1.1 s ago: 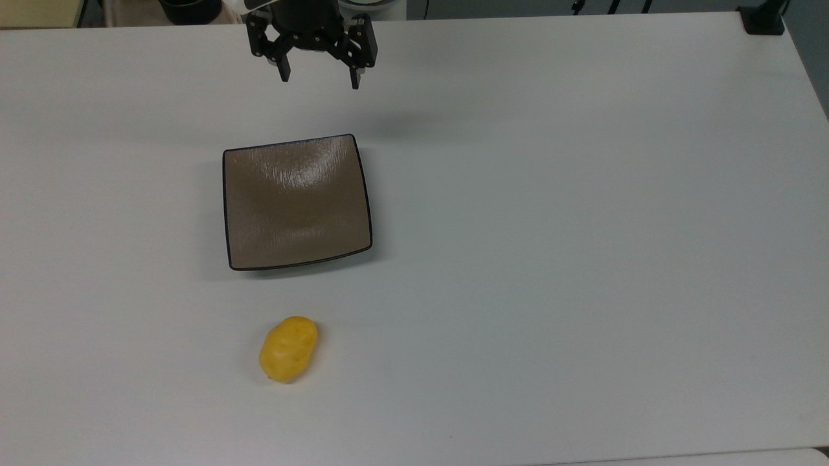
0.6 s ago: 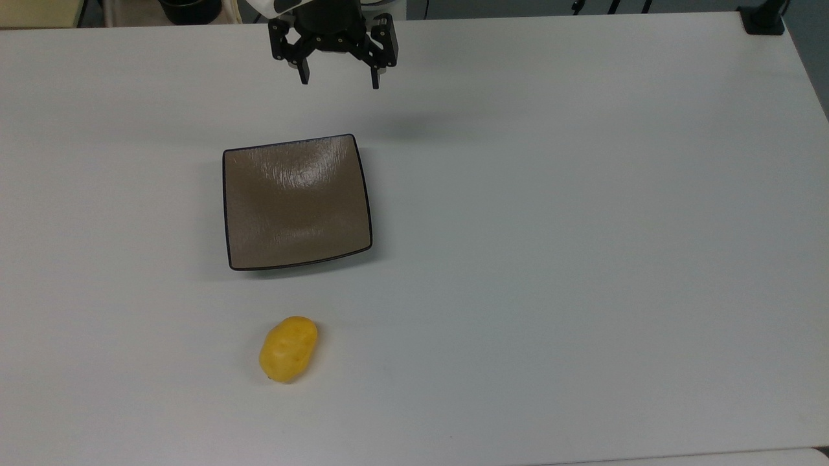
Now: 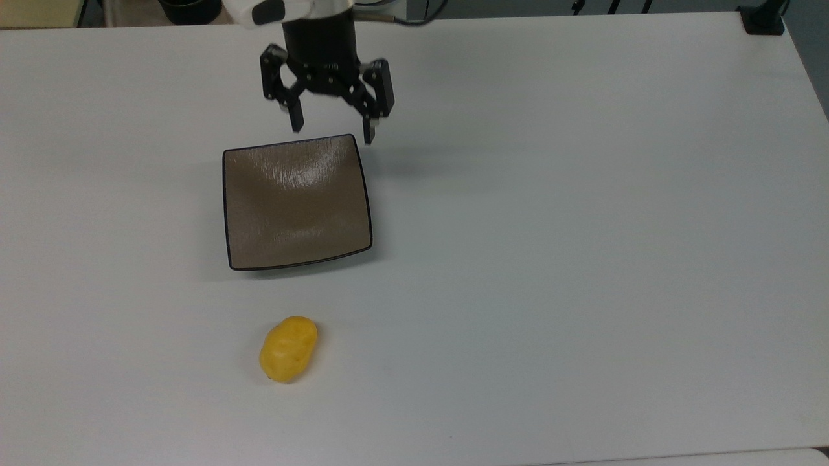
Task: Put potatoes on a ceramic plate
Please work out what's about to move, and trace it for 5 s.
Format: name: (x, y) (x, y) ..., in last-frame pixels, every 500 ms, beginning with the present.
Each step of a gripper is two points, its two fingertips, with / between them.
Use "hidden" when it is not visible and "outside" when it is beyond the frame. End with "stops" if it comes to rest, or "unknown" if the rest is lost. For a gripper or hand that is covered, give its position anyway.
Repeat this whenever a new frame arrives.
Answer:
yellow potato: (289, 349) (289, 349) (289, 349) (289, 349) (289, 349) (283, 348) (276, 347) (270, 351) (261, 343) (260, 304) (285, 244)
gripper: (301, 127)/(367, 137) (298, 195)/(359, 211) (271, 255)/(331, 276) (247, 291)/(305, 315) (248, 310)/(304, 334) (246, 324)/(300, 348) (257, 333)/(304, 356) (255, 339)/(294, 359) (242, 335)/(284, 356) (239, 301)/(284, 322) (259, 236)/(307, 249)

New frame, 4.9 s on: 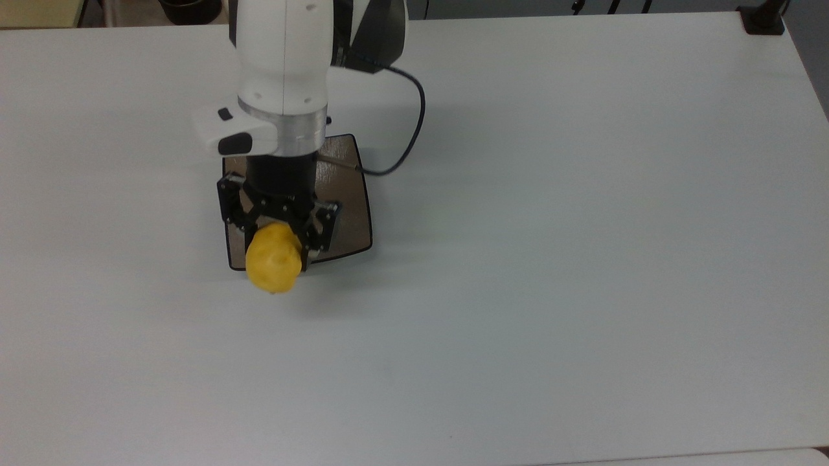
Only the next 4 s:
yellow potato: (275, 258) (316, 205) (277, 176) (307, 194) (279, 208) (298, 199) (286, 187) stops
gripper: (253, 253)/(301, 268) (294, 199)/(340, 208) (297, 183)/(359, 190) (298, 166)/(360, 174) (304, 115)/(368, 120) (305, 82)/(370, 81) (325, 65)/(391, 61) (338, 57)/(405, 53) (334, 46)/(401, 43)

